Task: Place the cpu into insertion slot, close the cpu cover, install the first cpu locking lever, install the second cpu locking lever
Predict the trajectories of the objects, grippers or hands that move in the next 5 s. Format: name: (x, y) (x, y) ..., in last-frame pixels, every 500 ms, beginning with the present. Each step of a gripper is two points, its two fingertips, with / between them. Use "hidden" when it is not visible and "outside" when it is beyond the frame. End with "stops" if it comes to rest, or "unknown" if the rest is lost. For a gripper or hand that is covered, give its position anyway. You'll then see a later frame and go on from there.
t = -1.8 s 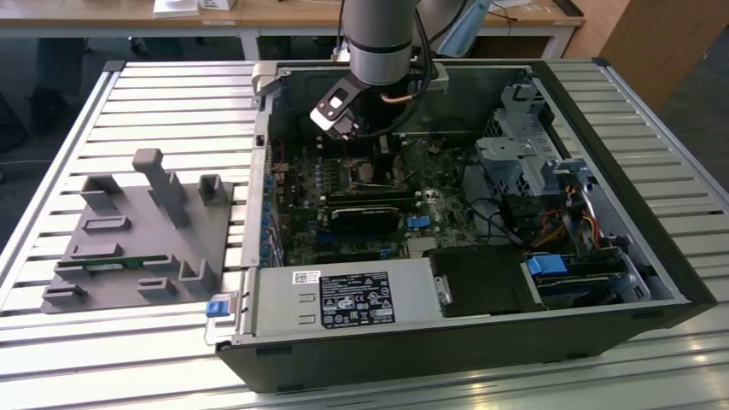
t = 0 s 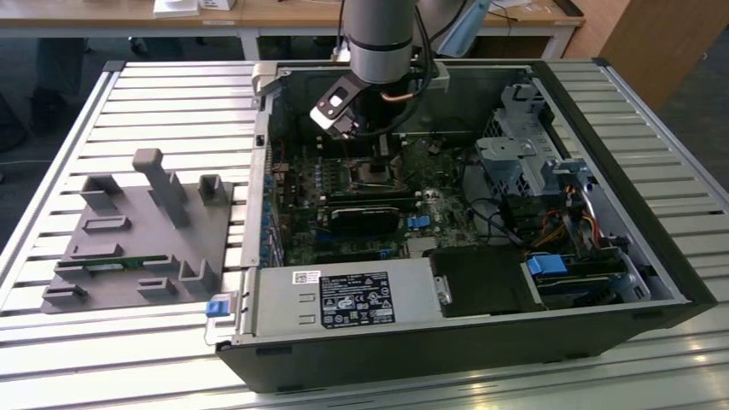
gripper: (377, 176)/(377, 176) (377, 176)/(377, 176) (377, 175)/(377, 175) (377, 173)/(377, 173) (377, 173)/(377, 172) (377, 172)/(377, 171) (378, 167)/(378, 166) (379, 158)/(379, 157) stops

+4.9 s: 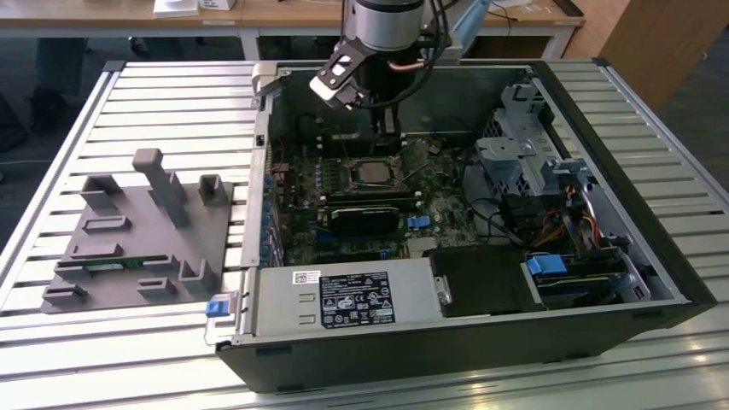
gripper: (380, 160)/(380, 159) (380, 157)/(380, 157) (381, 157)/(381, 156) (390, 156)/(390, 156) (393, 156)/(393, 155) (394, 151)/(393, 151) (397, 151)/(397, 151) (402, 151)/(402, 150) (410, 150)/(410, 150) (416, 150)/(416, 150) (418, 151)/(418, 150)

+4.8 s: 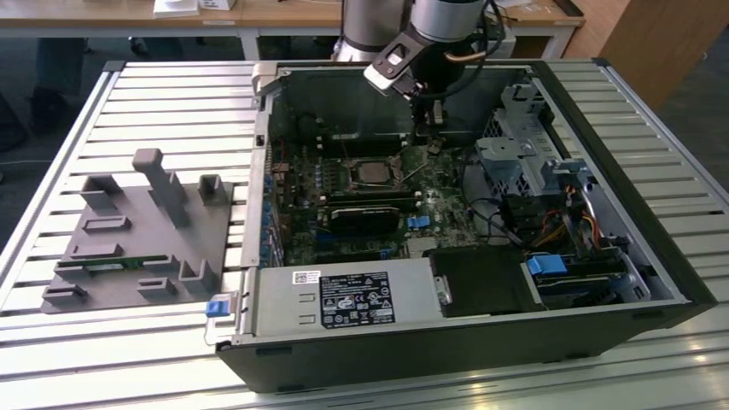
gripper: (417, 150)/(417, 150) (419, 151)/(419, 150) (422, 151)/(422, 151) (426, 151)/(426, 151) (430, 152)/(430, 151) (433, 152)/(433, 152) (435, 152)/(435, 152) (436, 154)/(436, 153) (436, 156)/(436, 156) stops

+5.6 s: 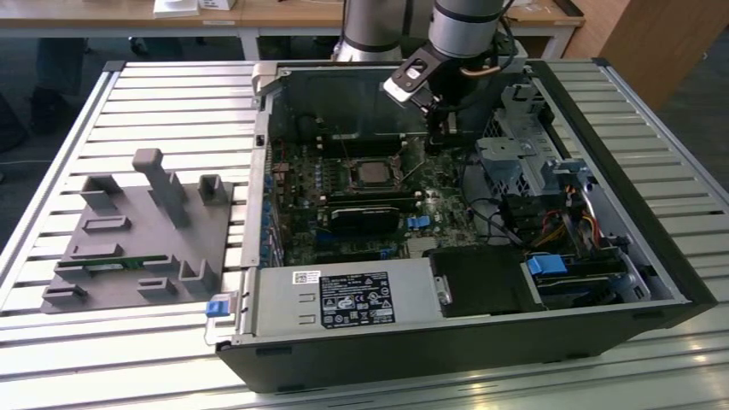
metal CPU cover: (411, 162) (410, 161) (410, 160) (409, 159) (407, 159) (406, 158) (404, 157) (403, 156) (401, 156) (399, 155) (387, 162)
gripper: (430, 157)/(429, 157) (428, 157)/(428, 157) (425, 157)/(425, 157) (423, 157)/(423, 157) (421, 157)/(421, 157) (418, 158)/(418, 157) (417, 158)/(416, 157) (414, 158)/(414, 158) (412, 158)/(412, 158) (409, 158)/(409, 158) (406, 158)/(406, 158)

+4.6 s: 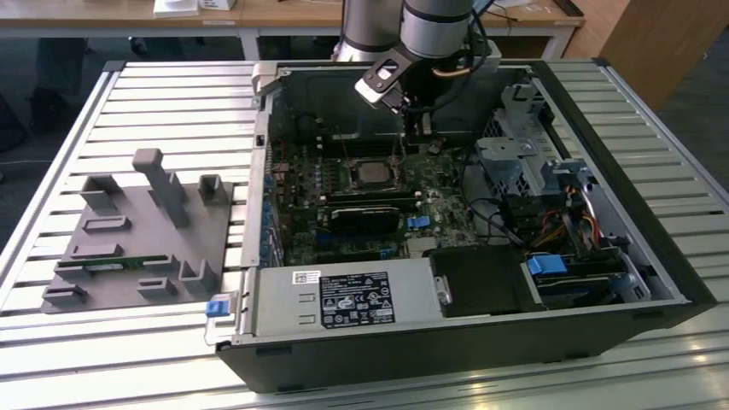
metal CPU cover: (399, 155) (384, 164) (374, 170) stops
gripper: (409, 158)/(408, 158) (405, 158)/(405, 158) (402, 159)/(402, 158) (399, 160)/(399, 160) (397, 161)/(397, 161) (395, 162)/(394, 162) (392, 164)/(392, 163) (387, 165)/(387, 165) (380, 167)/(380, 167) (377, 171)/(377, 171) (374, 173)/(374, 173)

